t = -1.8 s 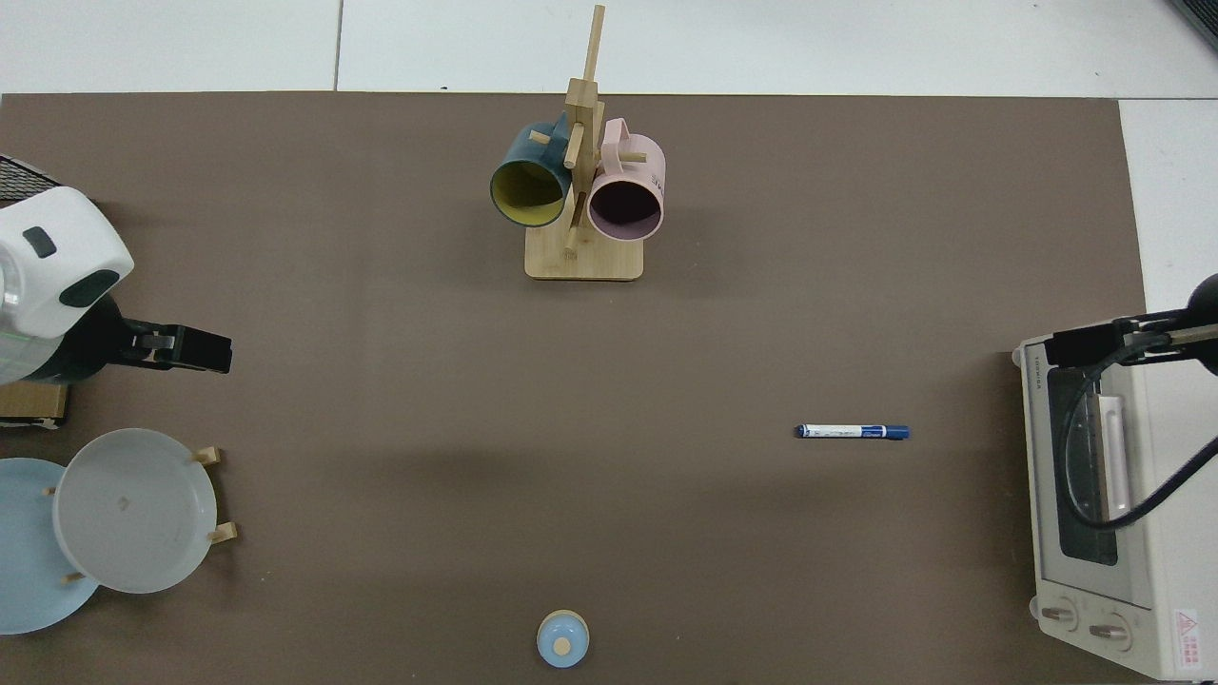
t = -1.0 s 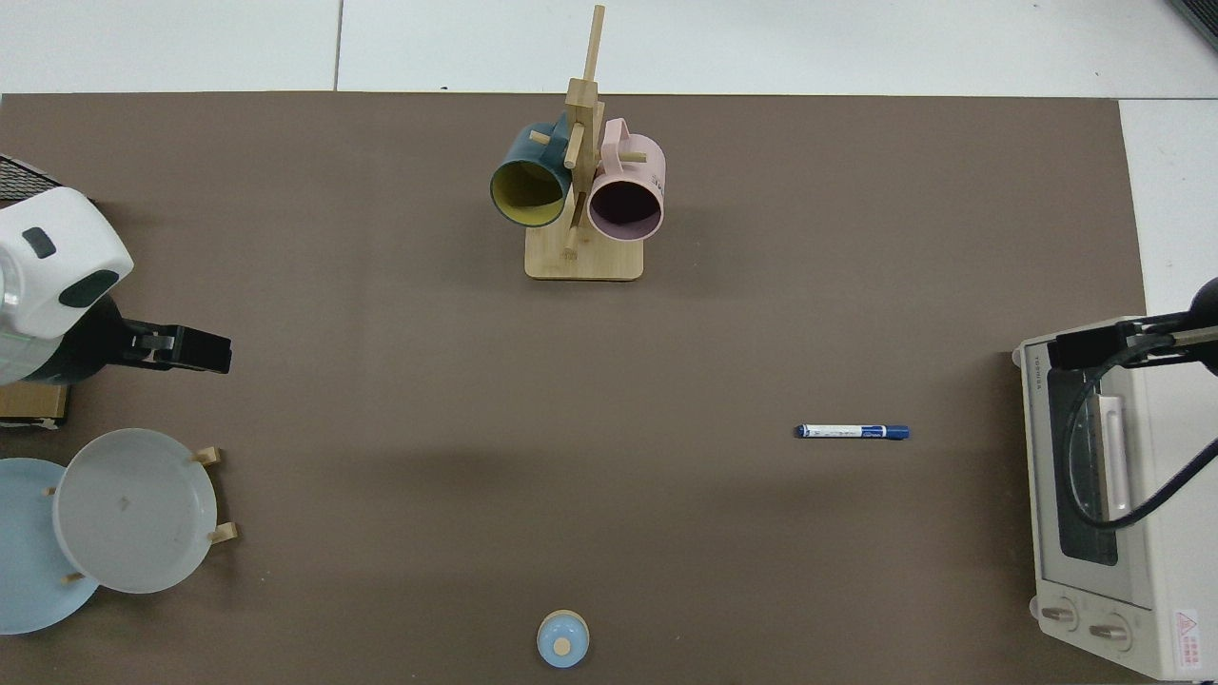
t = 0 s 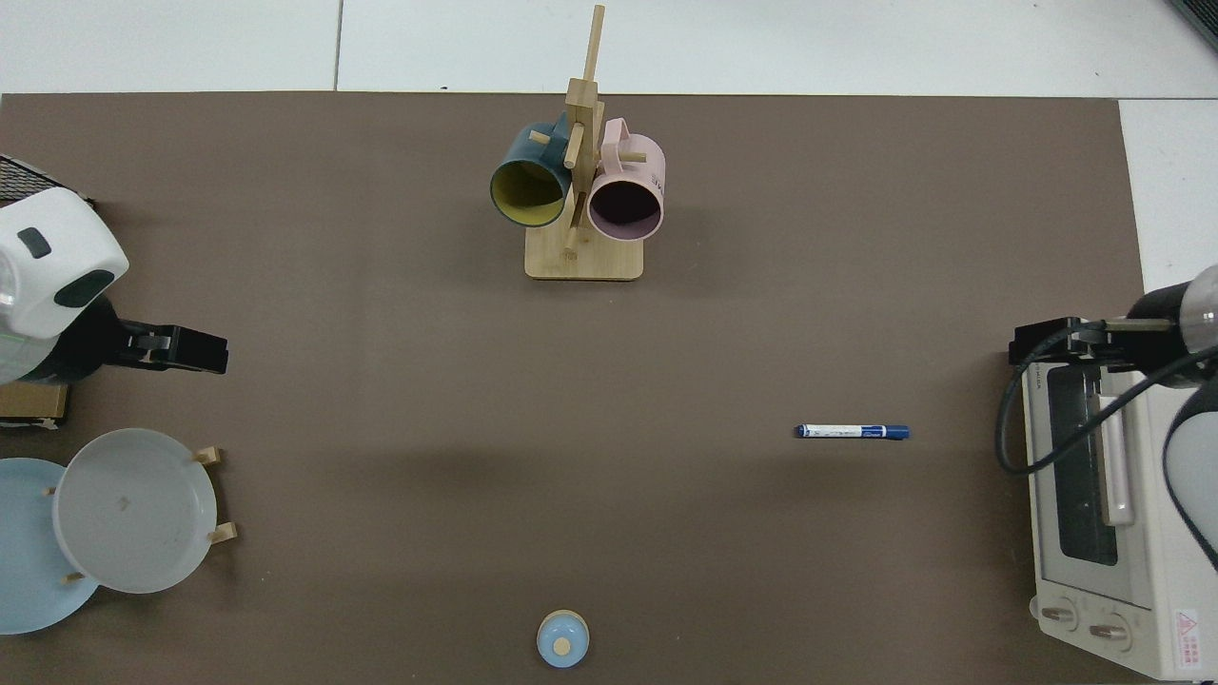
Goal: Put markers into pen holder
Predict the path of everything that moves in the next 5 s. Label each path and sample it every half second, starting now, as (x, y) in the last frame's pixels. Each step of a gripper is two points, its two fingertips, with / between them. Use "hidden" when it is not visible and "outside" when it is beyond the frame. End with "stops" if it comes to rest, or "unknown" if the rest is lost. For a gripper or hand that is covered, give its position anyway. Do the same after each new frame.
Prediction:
blue and white marker: (853, 432) (853, 432) (853, 432) (853, 432) (853, 432) (853, 432) (853, 425) (807, 371) (715, 329) (614, 318) (534, 353)
robot's left gripper: (216, 361)/(120, 355) (229, 365)/(135, 359) (242, 372)/(152, 366) (241, 371)/(150, 366) (241, 371)/(150, 366) (241, 371)/(150, 366) (240, 371)/(149, 366) (232, 383)/(148, 358) (222, 398)/(164, 334) (295, 389)/(269, 303) (391, 371)/(394, 281)
robot's right gripper: (1105, 363)/(1014, 354) (954, 394)/(893, 343) (907, 415)/(887, 344) (890, 435)/(886, 369) (888, 449)/(879, 385) (888, 456)/(876, 392) (883, 430)/(878, 412) (855, 370)/(853, 358) (734, 343)/(733, 329) (651, 335)/(654, 321) (574, 375)/(577, 361)

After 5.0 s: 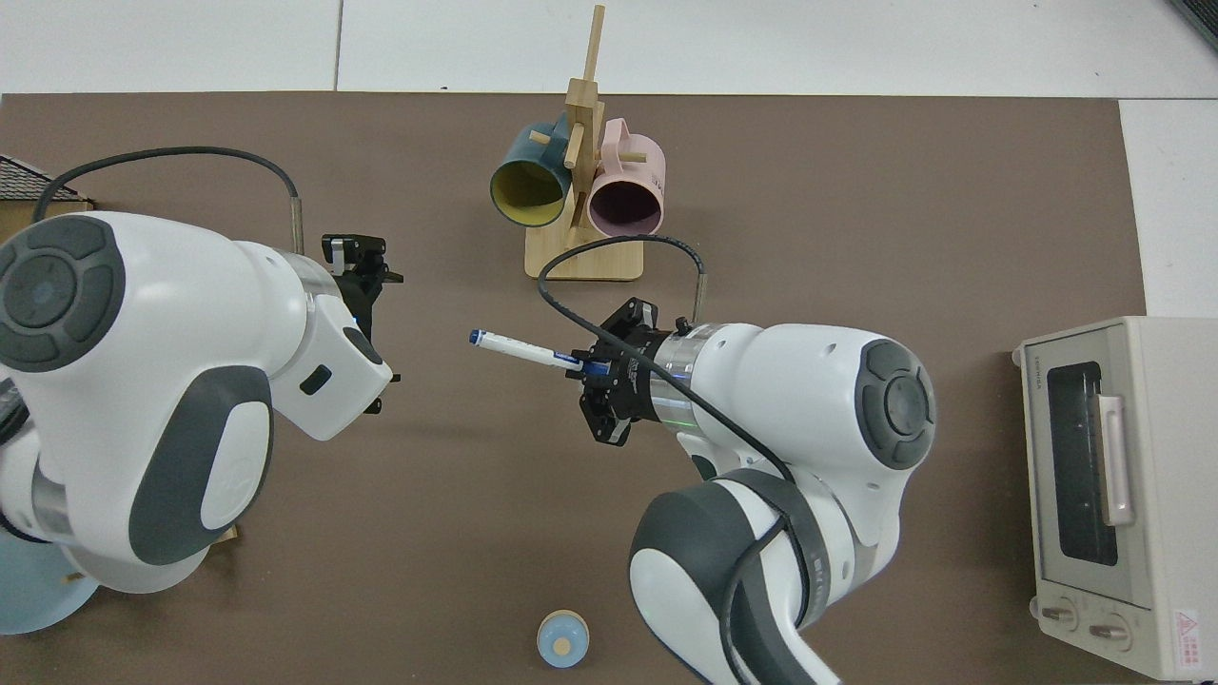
blue and white marker: (535, 352) (520, 372) (508, 389) (506, 390) (513, 392) (456, 370) (289, 338) (80, 311) hidden hidden hidden
robot's left gripper: (390, 371)/(393, 281) (430, 374)/(440, 287) (429, 424)/(436, 337) (477, 441)/(479, 359) (481, 402)/(481, 386) (456, 393)/(456, 376) (244, 349)/(240, 333) outside outside outside outside
robot's right gripper: (576, 373)/(579, 359) (559, 392)/(560, 377) (558, 398)/(559, 384) (558, 399)/(560, 384) (559, 405)/(561, 385) (585, 440)/(585, 359) (761, 422)/(722, 349) (965, 354)/(890, 315) (1056, 317)/(962, 314) (1082, 333)/(985, 331) (1088, 334)/(990, 332)

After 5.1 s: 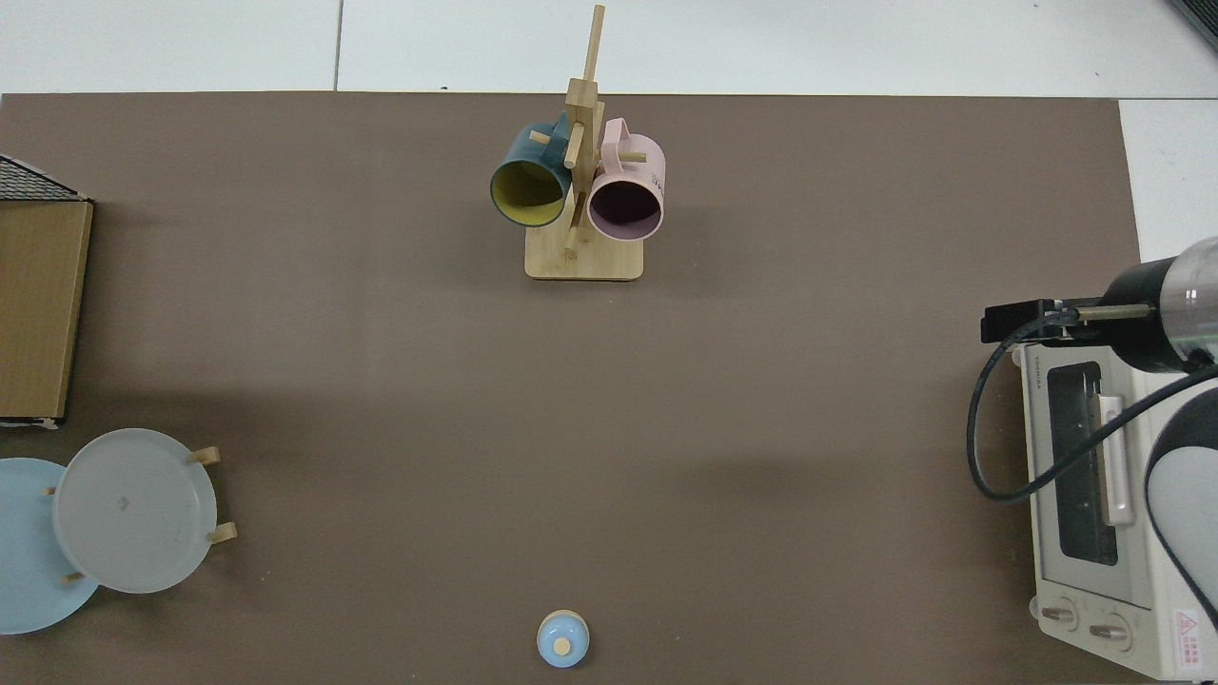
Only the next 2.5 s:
robot's left gripper: outside outside (29, 291)/outside (179, 287)/(112, 234) (170, 310)/(77, 286) (180, 369)/(80, 360)
robot's right gripper: (1088, 334)/(990, 332) (1086, 334)/(987, 332) (1090, 370)/(992, 368) stops

